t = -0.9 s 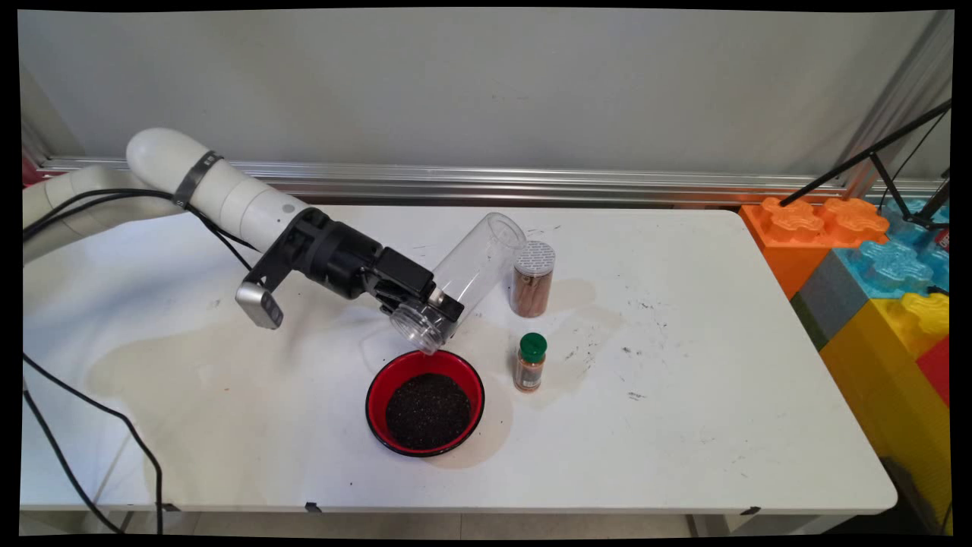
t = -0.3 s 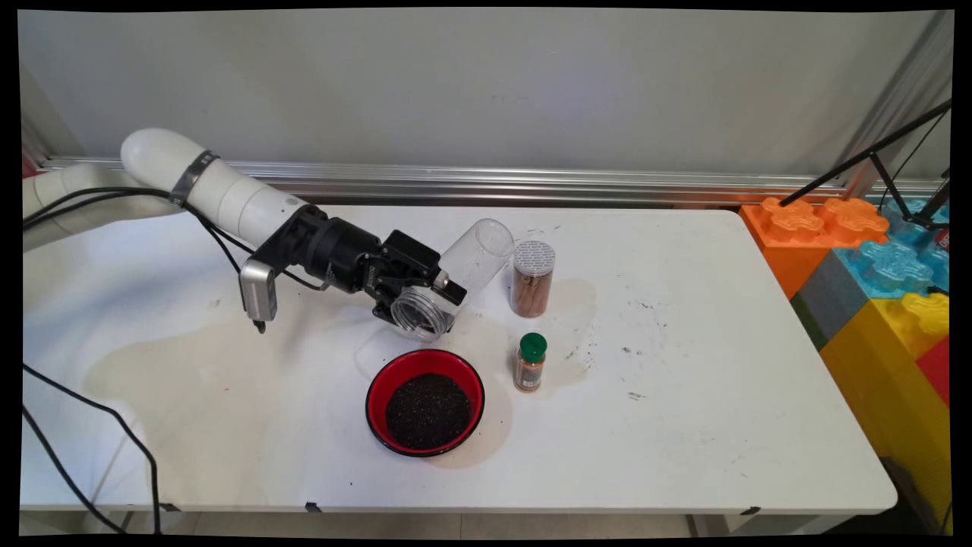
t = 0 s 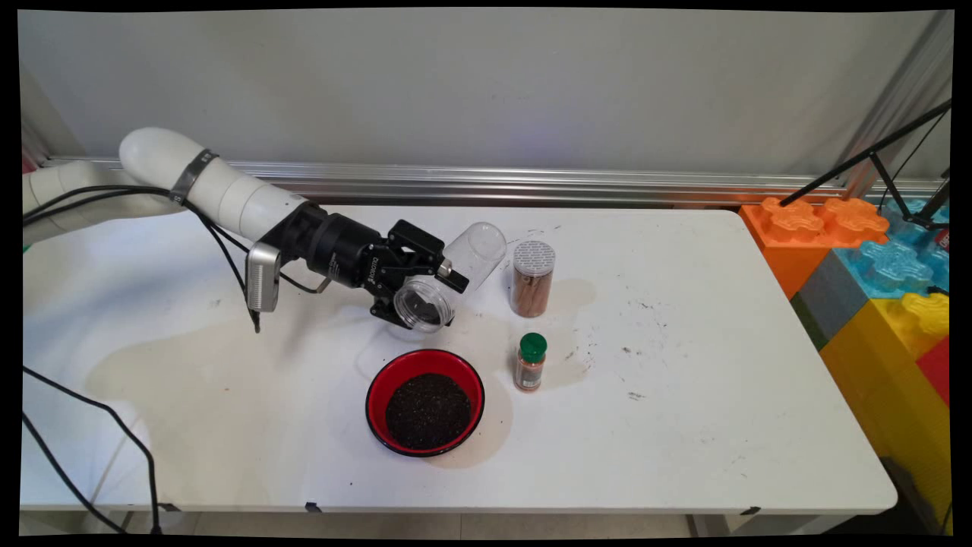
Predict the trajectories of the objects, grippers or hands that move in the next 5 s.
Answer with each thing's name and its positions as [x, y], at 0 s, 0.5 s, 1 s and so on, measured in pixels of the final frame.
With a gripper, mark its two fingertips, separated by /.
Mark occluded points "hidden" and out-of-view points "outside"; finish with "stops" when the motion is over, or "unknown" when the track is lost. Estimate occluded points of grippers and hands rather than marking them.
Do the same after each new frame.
clear plastic bottle: [453, 275] [449, 275] [445, 273] [448, 260] [450, 247] [451, 238] [450, 234] [444, 235] [436, 238] [425, 245] [420, 252]
black robot gripper: [463, 286]/[437, 324] [465, 273]/[445, 314] [466, 261]/[448, 307] [469, 242]/[456, 285] [471, 222]/[463, 263] [472, 210]/[469, 245] [469, 202]/[468, 232] [464, 201]/[463, 228] [454, 202]/[456, 227] [443, 209]/[445, 233] [439, 219]/[440, 242]

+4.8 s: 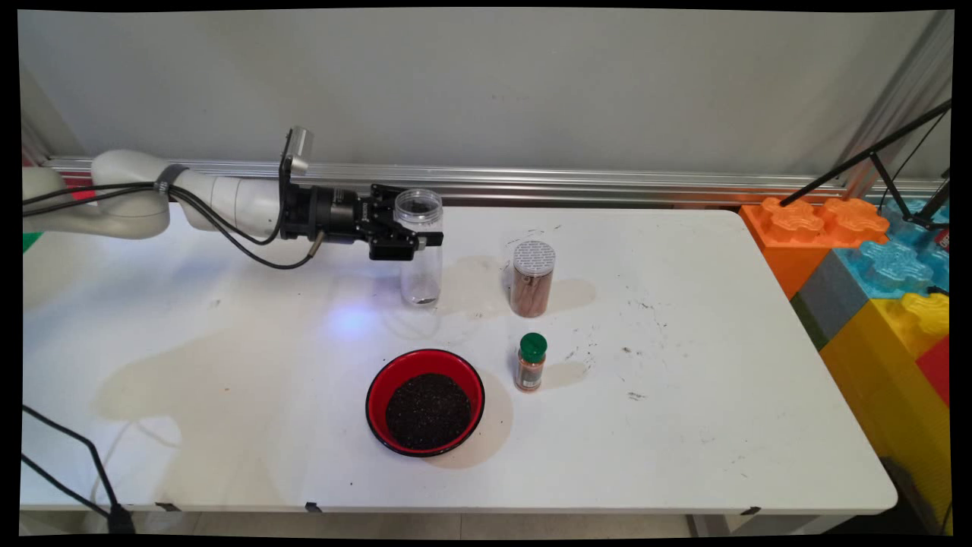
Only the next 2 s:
clear plastic bottle: [419, 249] [422, 257] [426, 264] [431, 267] [434, 268]
black robot gripper: [437, 216]/[439, 239] [441, 224]/[442, 247] [444, 232]/[445, 256] [448, 236]/[450, 262] [451, 239]/[454, 264]

